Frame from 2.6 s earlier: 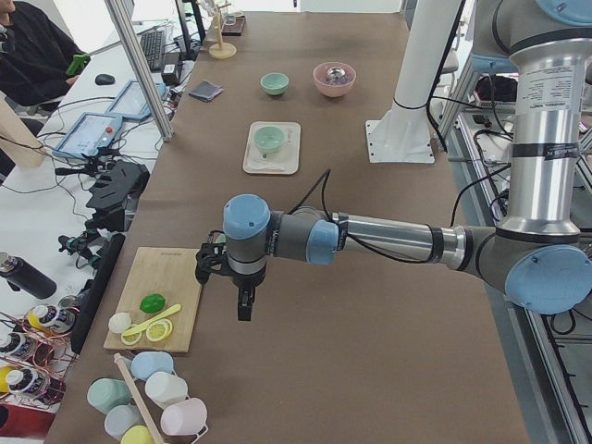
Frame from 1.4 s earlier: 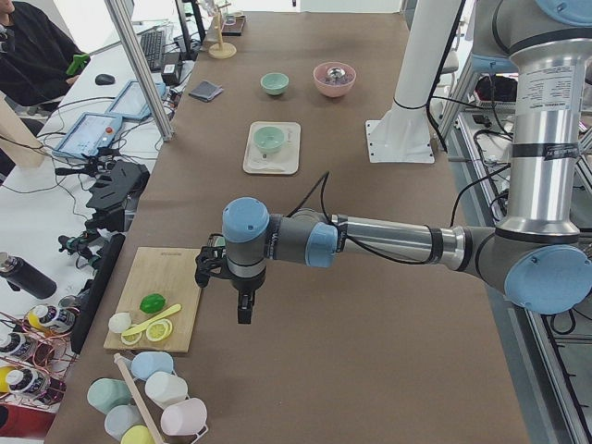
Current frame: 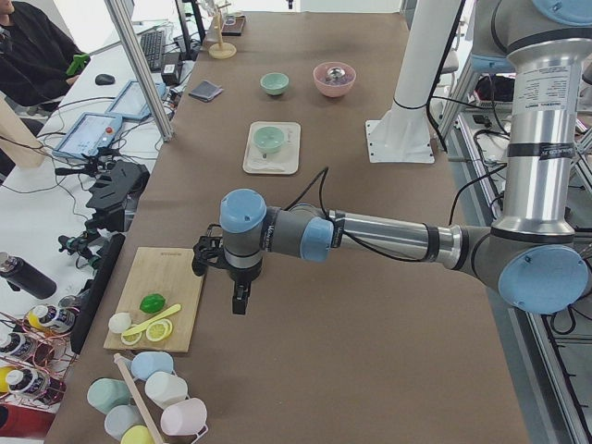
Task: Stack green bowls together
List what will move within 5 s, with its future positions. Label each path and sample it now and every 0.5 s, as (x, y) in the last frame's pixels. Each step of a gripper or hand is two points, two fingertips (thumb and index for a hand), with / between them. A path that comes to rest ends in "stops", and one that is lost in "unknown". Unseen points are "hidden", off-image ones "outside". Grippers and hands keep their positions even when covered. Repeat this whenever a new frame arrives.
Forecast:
green bowl: hidden (235, 251) (235, 251) (235, 251) (235, 251) (235, 251) (235, 251) (235, 249) (232, 238) (224, 218) (217, 197)
robot's left gripper: (242, 309)/(248, 277) (230, 293)/(236, 263) (228, 290)/(235, 262) (228, 278)/(235, 252) (235, 275)/(240, 250) (229, 273)/(235, 249) (227, 274)/(233, 254) (230, 270)/(233, 257) (231, 257)/(231, 256) (221, 233)/(221, 232) (218, 206)/(218, 205)
robot's right gripper: (290, 9)/(288, 2) (280, 17)/(278, 10) (277, 33)/(275, 26) (273, 45)/(272, 38) (270, 52)/(270, 45) (268, 53)/(269, 45) (268, 53)/(269, 45) (268, 53)/(269, 45) (268, 53)/(269, 45) (268, 57)/(269, 49) (271, 71)/(270, 62)

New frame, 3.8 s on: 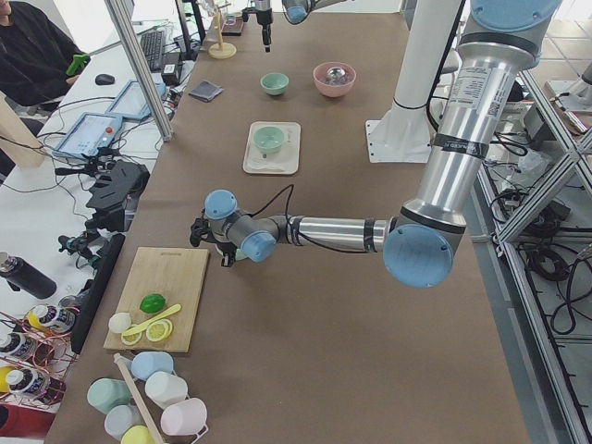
green bowl: (234, 245) (227, 225) (219, 204) (212, 183) (212, 181) (214, 176) (222, 162) (231, 147) (249, 133) (258, 132) (265, 134)
green bowl: (274, 83) (274, 83) (274, 83) (274, 83) (273, 85) (271, 79) (266, 74) (261, 71) (259, 71) stops
robot's left gripper: (233, 260)/(233, 259) (224, 241)/(224, 240) (217, 213)/(217, 212) (218, 198)/(218, 197) (218, 197)/(218, 196) (219, 192)/(219, 191) (227, 175)/(227, 174) (239, 156)/(239, 155) (253, 142)/(253, 141) (263, 142)/(263, 141) (270, 143)/(270, 143)
robot's right gripper: (268, 53)/(269, 45) (268, 54)/(269, 46) (270, 67)/(269, 58) (272, 78)/(271, 70) (273, 79)/(273, 77) (272, 74)/(272, 74) (266, 67)/(266, 66) (262, 66)/(262, 66) stops

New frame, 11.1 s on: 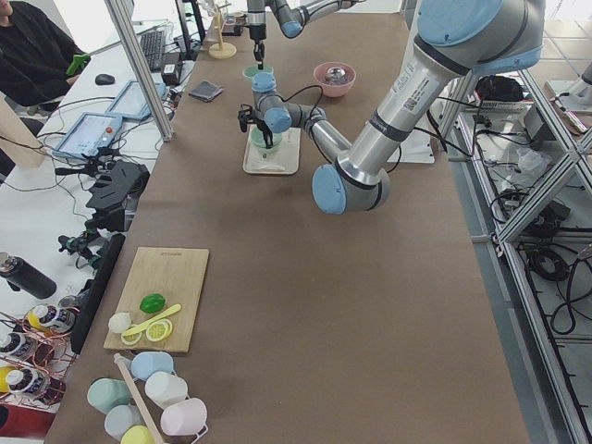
green bowl: (258, 75) (258, 75) (258, 79) (257, 86) (256, 93) (260, 106) (265, 117) (266, 123) (268, 129) stops
robot's left gripper: (268, 148)/(268, 147) (268, 152)/(266, 142) (263, 150)/(261, 133) (254, 154)/(253, 135) (245, 165)/(245, 144) (241, 174)/(243, 153) (242, 177)/(243, 156) stops
robot's right gripper: (260, 70)/(260, 70) (260, 70)/(261, 70) (259, 69)/(259, 69) (254, 69)/(254, 69) (255, 82)/(255, 82) (262, 102)/(263, 102) (266, 116)/(266, 116) (268, 122)/(268, 122) stops

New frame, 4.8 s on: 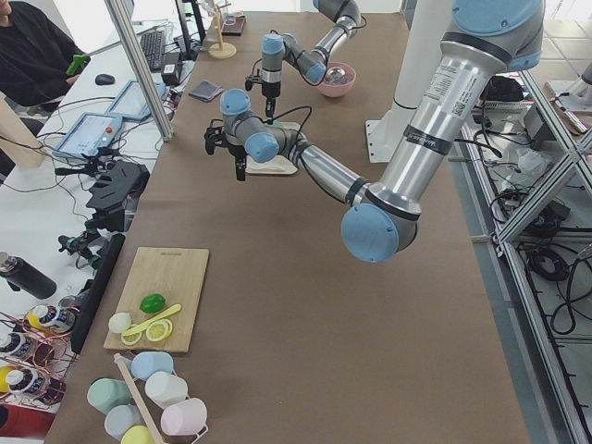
person's hand: (76, 77)/(80, 79) (76, 77)/(80, 79) (76, 77)/(80, 79) (76, 77)/(80, 79) (76, 77)/(80, 79) (76, 76)/(80, 78) (77, 74)/(81, 75) (78, 72)/(82, 72) (78, 68)/(83, 69) (79, 64)/(85, 66) (79, 61)/(86, 63)
robot's left gripper: (242, 180)/(243, 159) (242, 180)/(243, 159) (242, 181)/(242, 160) (241, 181)/(242, 160) (241, 181)/(242, 159) (235, 182)/(237, 161) (220, 196)/(225, 174) (201, 246)/(212, 220) (211, 298)/(222, 267) (221, 311)/(230, 279) (225, 314)/(232, 281)
robot's right gripper: (269, 125)/(269, 124) (269, 126)/(269, 125) (268, 126)/(268, 126) (268, 127)/(268, 124) (264, 124)/(266, 115) (257, 107)/(260, 97) (256, 80)/(256, 70) (261, 50)/(258, 41) (279, 29)/(274, 21) (293, 20)/(290, 12) (297, 13)/(295, 5)

